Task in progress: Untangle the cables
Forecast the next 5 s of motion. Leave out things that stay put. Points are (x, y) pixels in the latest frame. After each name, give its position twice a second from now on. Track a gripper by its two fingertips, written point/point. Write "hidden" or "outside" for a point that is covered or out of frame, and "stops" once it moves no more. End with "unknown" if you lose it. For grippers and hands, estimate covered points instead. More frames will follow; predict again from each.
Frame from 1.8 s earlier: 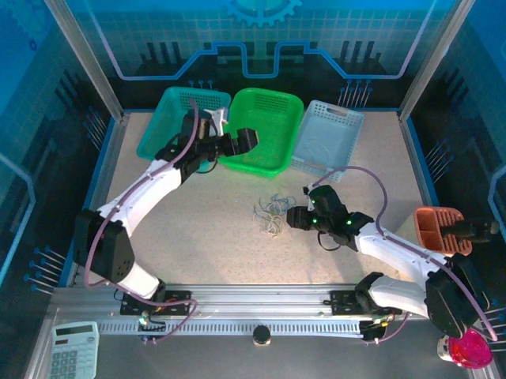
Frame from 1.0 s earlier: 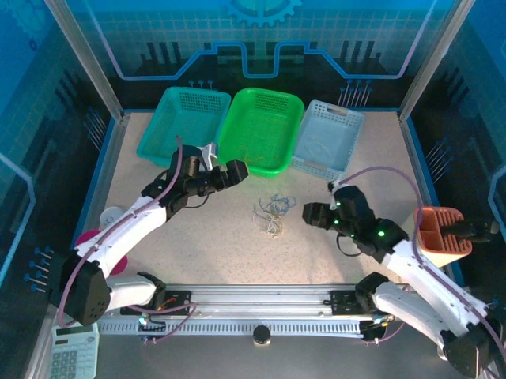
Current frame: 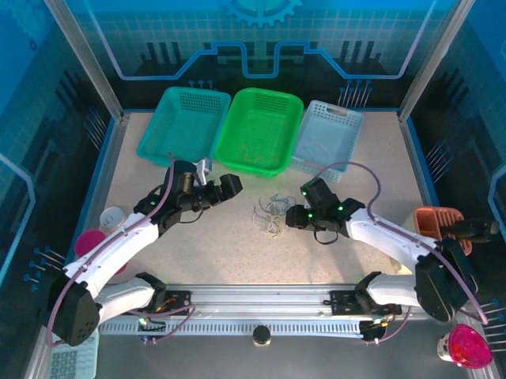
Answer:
robot's left gripper: (223, 194)/(242, 185) (224, 196)/(244, 186) (225, 196)/(244, 187) (224, 196)/(244, 187) (222, 199)/(242, 190) (224, 201)/(244, 191) (230, 207)/(249, 199) (240, 204)/(256, 197) (248, 202)/(262, 197) (249, 201)/(260, 197) (255, 199)/(255, 199)
robot's right gripper: (289, 219)/(300, 221) (291, 203)/(299, 204) (292, 202)/(299, 203) (296, 203)/(297, 203) (290, 195)/(291, 195) (282, 193)/(282, 193) stops

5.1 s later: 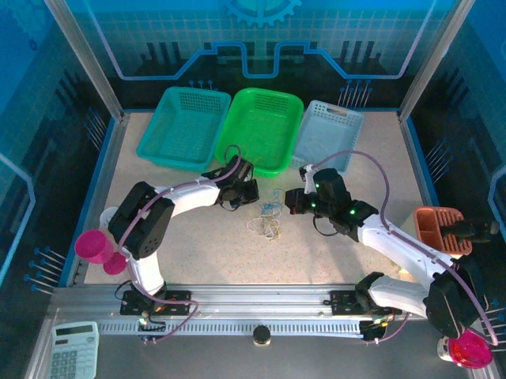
blue cable: (273, 203) (274, 204) (262, 191) (262, 183) (263, 174) (262, 163) (258, 149) (252, 134) (228, 114) (190, 103) (179, 115)
robot's left gripper: (255, 197)/(255, 197) (247, 176)/(247, 176) (247, 158)/(247, 158) (253, 143)/(253, 143) (259, 139)/(259, 139) (261, 124)/(261, 124) (261, 93)/(261, 93) (247, 70)/(248, 70) (207, 44)/(207, 44) (162, 23)/(163, 23) (159, 45)/(159, 45)
robot's right gripper: (285, 196)/(285, 196) (303, 212)/(303, 212) (295, 214)/(304, 215) (289, 195)/(303, 194) (264, 162)/(278, 156) (251, 157)/(255, 156) (251, 172)/(251, 172) (251, 183)/(257, 182) (251, 191)/(266, 188) (260, 192)/(277, 188) (272, 194)/(295, 189)

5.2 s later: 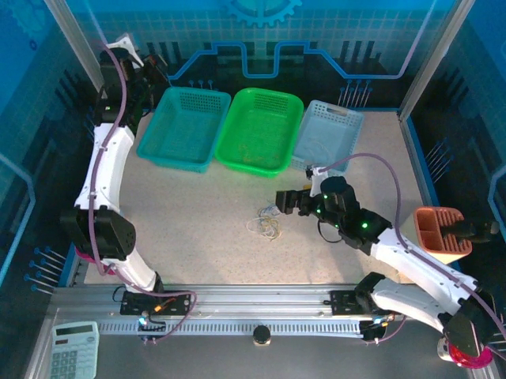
blue cable: (176, 118) (174, 130) (174, 140) stops
blue cable: (270, 211) (270, 211) (270, 211) (270, 211) (270, 211) (270, 211) (270, 212) (268, 207) (267, 199) (268, 207) (267, 216)
white cable: (264, 223) (264, 223) (264, 223) (264, 223) (264, 223) (264, 223) (264, 223) (267, 209) (273, 189) stops
yellow cable: (270, 228) (270, 228) (270, 228) (270, 228) (270, 228) (270, 228) (270, 228) (270, 213) (271, 189) (271, 193) (270, 200)
robot's left gripper: (159, 60)/(159, 60) (156, 80)/(168, 73) (155, 94)/(178, 80) (183, 129)/(205, 118) (204, 187)/(225, 178) (204, 184)/(225, 174) (205, 184)/(226, 174) (209, 182)/(230, 172) (232, 179)/(249, 177) (245, 189)/(260, 193) (249, 195)/(264, 201)
robot's right gripper: (279, 192)/(303, 188) (299, 183)/(327, 185) (292, 192)/(318, 192) (286, 199)/(309, 198) (271, 215)/(291, 209) (266, 211)/(283, 205) (275, 207)/(277, 206) (278, 193)/(279, 193) (277, 165)/(278, 164) (277, 159)/(277, 158) (279, 151)/(279, 151)

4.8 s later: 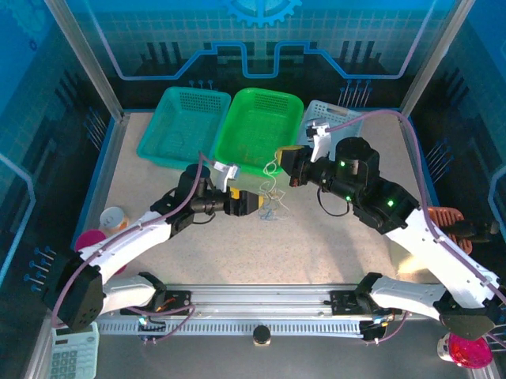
blue cable: (269, 213) (263, 222) (263, 219) (265, 220) (273, 224) (272, 219) (268, 216) (266, 215) (262, 214) hidden hidden
white cable: (272, 186) (271, 189) (266, 181) (273, 179) (276, 171) (281, 167) (280, 161) (272, 161) (264, 156) (274, 144) (278, 140)
yellow cable: (270, 197) (270, 205) (263, 204) (258, 218) (268, 216) (278, 212) (278, 202) (276, 199) (267, 208) (251, 221) (252, 220)
robot's left gripper: (247, 195)/(262, 200) (255, 193)/(271, 200) (269, 194)/(269, 194) (262, 205)/(262, 205) (262, 208)/(263, 209) (261, 215)/(263, 215) (250, 205)/(262, 212) (258, 189)/(273, 197) (270, 201)/(276, 204) (258, 223)/(265, 226) (256, 223)/(264, 227)
robot's right gripper: (279, 151)/(280, 151) (277, 150)/(277, 150) (283, 146)/(283, 146) (320, 126)/(321, 126) (305, 99)/(305, 99) (304, 81)/(304, 81) (300, 79)/(300, 79) (281, 87)/(281, 87) (278, 76)/(278, 76) (311, 43)/(311, 43) (326, 33)/(326, 33)

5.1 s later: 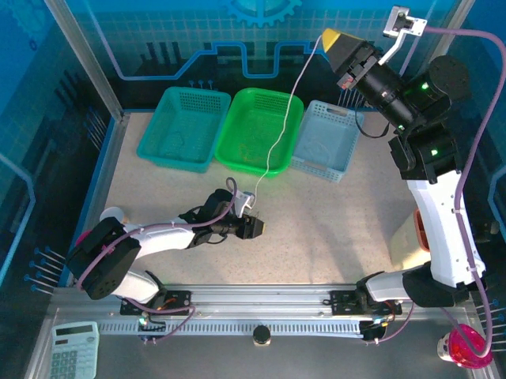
blue cable: hidden hidden (249, 228) (249, 229) (248, 227) (252, 223) (257, 220) stops
white cable: (279, 140) (281, 140) (287, 142) (283, 144) (280, 150) (279, 162) (279, 174) (275, 177) (273, 176) (272, 175) (266, 169)
yellow cable: (252, 220) (252, 220) (253, 216) (252, 214) (250, 215) (262, 218) (274, 222) (274, 223) (275, 224) (275, 225) (266, 219)
robot's left gripper: (257, 223)/(264, 227) (255, 223)/(266, 228) (249, 219)/(263, 224) (241, 206)/(258, 211) (215, 204)/(239, 204) (224, 199)/(245, 203) (212, 184)/(238, 191) (244, 146)/(263, 158) (265, 134)/(276, 144) (278, 130)/(278, 130) (279, 110)/(279, 110)
robot's right gripper: (326, 33)/(326, 33) (329, 37)/(329, 37) (358, 31)/(358, 31) (348, 42)/(348, 43) (342, 47)/(342, 47) (336, 50)/(336, 50) (309, 89)/(309, 89) (291, 105)/(291, 105) (282, 113)/(282, 113) (283, 136)/(290, 133) (292, 197)/(306, 195)

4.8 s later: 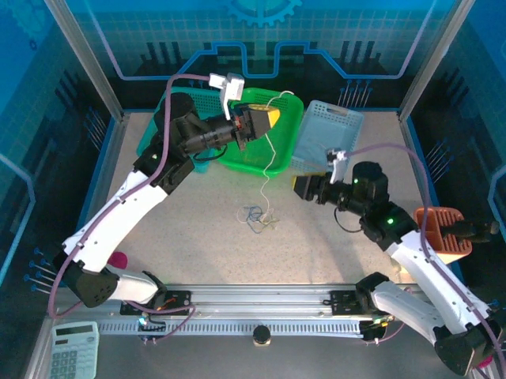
blue cable: (256, 218) (258, 217) (258, 216) (258, 215) (258, 218) (262, 221) (269, 225) stops
white cable: (266, 172) (265, 164) (265, 163) (266, 161) (262, 158) (258, 146) (252, 130) (254, 134) (256, 139) (258, 138) (260, 135)
yellow cable: (268, 220) (263, 216) (265, 216) (264, 213) (264, 214) (265, 213) (266, 210) (265, 210) (263, 209) (261, 203) (264, 206)
robot's left gripper: (278, 112)/(279, 112) (277, 102)/(277, 103) (277, 103)/(277, 103) (278, 103)/(278, 103) (277, 100)/(277, 100) (257, 53)/(257, 53) (240, 28)/(240, 29) (259, 55)/(259, 55) (254, 56)/(254, 57) (257, 57)/(258, 57) (263, 59)/(263, 60)
robot's right gripper: (293, 178)/(305, 176) (283, 218)/(300, 214) (271, 227)/(287, 220) (267, 218)/(280, 212) (270, 214)/(270, 213) (282, 225)/(282, 225) (287, 225)/(290, 225) (278, 207)/(291, 202) (270, 202)/(284, 194) (263, 207)/(276, 197) (256, 200)/(264, 194)

